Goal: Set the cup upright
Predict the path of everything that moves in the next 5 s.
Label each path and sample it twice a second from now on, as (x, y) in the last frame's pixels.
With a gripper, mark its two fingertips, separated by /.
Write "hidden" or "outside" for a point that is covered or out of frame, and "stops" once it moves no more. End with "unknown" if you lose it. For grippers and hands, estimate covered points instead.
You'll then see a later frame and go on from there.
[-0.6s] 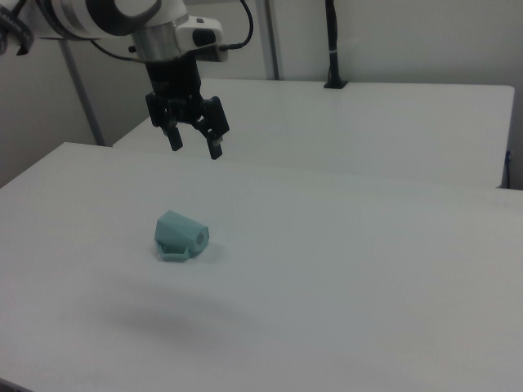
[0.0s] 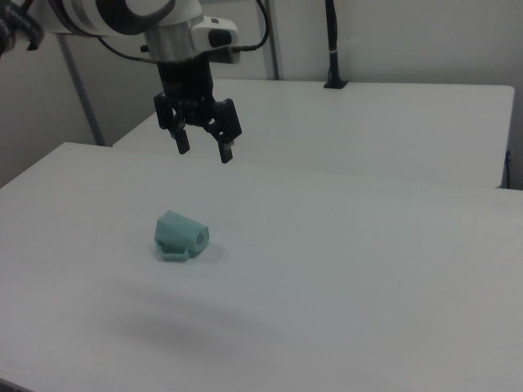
gripper: (226, 158)/(187, 150) (224, 158)/(184, 149) (218, 160)/(179, 151) (185, 151)/(148, 148) (167, 150)/(134, 147) (159, 168)/(134, 172) (165, 179)/(146, 189) (147, 178)/(130, 192) (156, 193)/(143, 210) (165, 205)/(154, 223) (172, 214)/(163, 232)

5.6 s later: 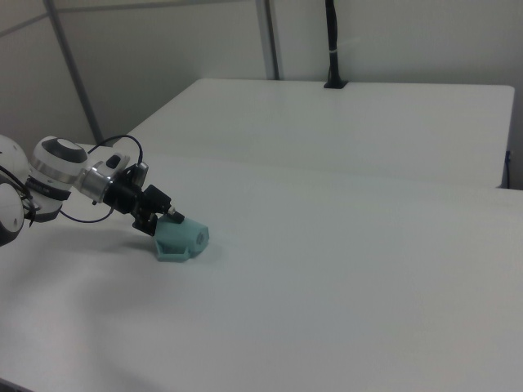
teal mug: (181, 235) (183, 234) (175, 230) (166, 226) (180, 223) (196, 220) (212, 218) (214, 224) (214, 232) (214, 241) (214, 242)
gripper: (180, 221)/(173, 235) (182, 219)/(181, 222) (182, 219)/(180, 222) (171, 214)/(170, 215) (178, 189)/(177, 189) (195, 190)/(194, 190) (226, 217)/(225, 216) (231, 233)/(230, 232) (230, 241)/(228, 240) (231, 246)/(227, 244) (235, 232)/(213, 216)

